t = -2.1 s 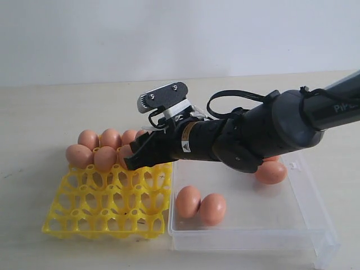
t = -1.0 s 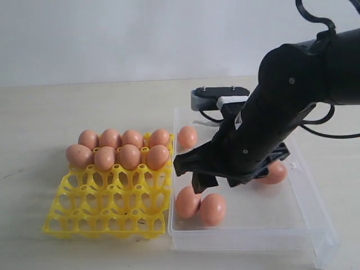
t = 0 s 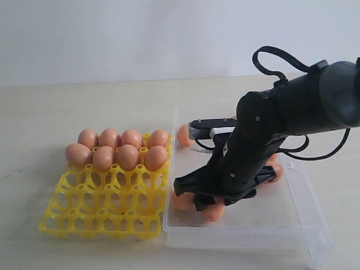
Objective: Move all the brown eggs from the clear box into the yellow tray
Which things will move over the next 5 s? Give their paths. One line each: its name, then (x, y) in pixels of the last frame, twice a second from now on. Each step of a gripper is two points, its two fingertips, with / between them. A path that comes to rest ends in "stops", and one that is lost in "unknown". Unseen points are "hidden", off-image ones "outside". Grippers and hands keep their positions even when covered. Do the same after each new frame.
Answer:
brown egg: (213, 208) hidden (101, 117) hidden hidden (70, 176) stops
brown egg: (184, 196) (185, 195) (185, 195) (185, 195) (185, 195) (185, 195) (185, 195) (187, 193) (191, 190) hidden hidden
robot's right gripper: (197, 206)/(224, 201) (170, 133)/(196, 125) (90, 131)/(114, 114) (57, 176)/(81, 155) (54, 182)/(82, 155) (132, 140)/(155, 122) (179, 172)/(212, 168) (172, 185)/(204, 183) (175, 190)/(199, 187) (122, 99)/(148, 90) (85, 154)/(108, 138)

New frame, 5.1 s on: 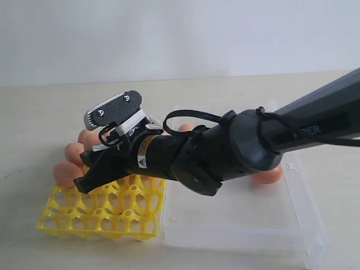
brown egg: (267, 172) (267, 172) (267, 172) (267, 172) (267, 172) (210, 120) hidden hidden hidden (122, 177) (122, 177)
robot's right gripper: (84, 158)/(107, 143) (77, 164)/(100, 148) (104, 152)/(118, 142) (235, 143)/(240, 139) (263, 182)/(264, 153) (255, 180)/(257, 157) (110, 113)/(132, 96) (101, 164)/(122, 150) (106, 171)/(135, 153) (249, 145)/(264, 116) (254, 165)/(264, 137)

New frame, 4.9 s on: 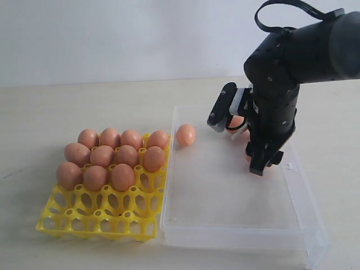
brown egg: (261, 155) (262, 156) hidden hidden hidden (148, 178) stops
brown egg: hidden hidden (258, 143) (250, 163) (230, 189) (206, 218) (195, 221) (186, 221) (183, 215) (185, 188) hidden
robot's right gripper: (263, 163)/(273, 134) (247, 172)/(255, 144) (196, 116)/(210, 97) (118, 149)/(139, 135) (120, 165)/(140, 151) (129, 153)/(155, 137) (185, 182)/(217, 178) (177, 217)/(209, 216) (168, 209)/(198, 207) (171, 222)/(199, 220) (143, 147)/(170, 137)

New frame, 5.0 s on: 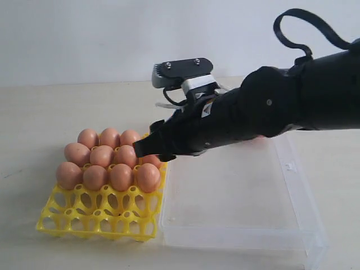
brown egg: hidden (186, 136) hidden hidden (186, 136) (186, 136) (186, 136) (186, 134) (186, 131) (189, 119) (188, 88)
robot's right gripper: (148, 148)/(175, 139) (89, 184)/(114, 161) (56, 193)/(81, 169) (50, 207)/(72, 181) (53, 151)/(78, 124) (194, 116)/(220, 111) (182, 121)/(205, 124) (181, 128)/(203, 130) (179, 126)/(197, 127) (180, 134)/(199, 135) (180, 96)/(202, 94)

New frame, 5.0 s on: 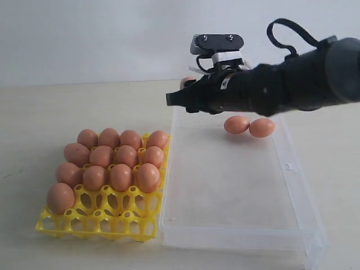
brown egg: (188, 86) (107, 148) (80, 183) (76, 188) (79, 199) (83, 200) (87, 201) stops
robot's right gripper: (179, 99)/(200, 95) (97, 169)/(119, 149) (62, 198)/(85, 181) (68, 200)/(92, 186) (69, 199)/(98, 184) (148, 114)/(176, 105) (247, 131)/(262, 110) (260, 135)/(266, 113) (262, 139)/(267, 115) (253, 139)/(259, 120) (188, 95)/(208, 81)

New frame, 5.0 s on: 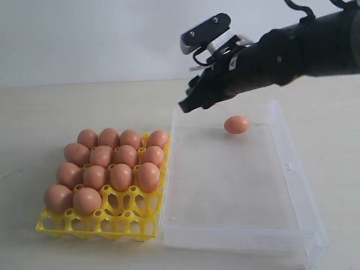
brown egg: (237, 125) hidden (237, 125) (237, 125) (237, 125) hidden hidden hidden (154, 128) (141, 161) (135, 177)
robot's right gripper: (188, 95)/(208, 81) (94, 149)/(121, 135) (86, 187)/(111, 175) (89, 193)/(116, 180) (193, 116)/(224, 106) (230, 140)/(240, 118) (226, 133)/(237, 115) (202, 94)/(221, 85) (138, 145)/(159, 131) (133, 187)/(152, 175) (124, 189)/(143, 178)

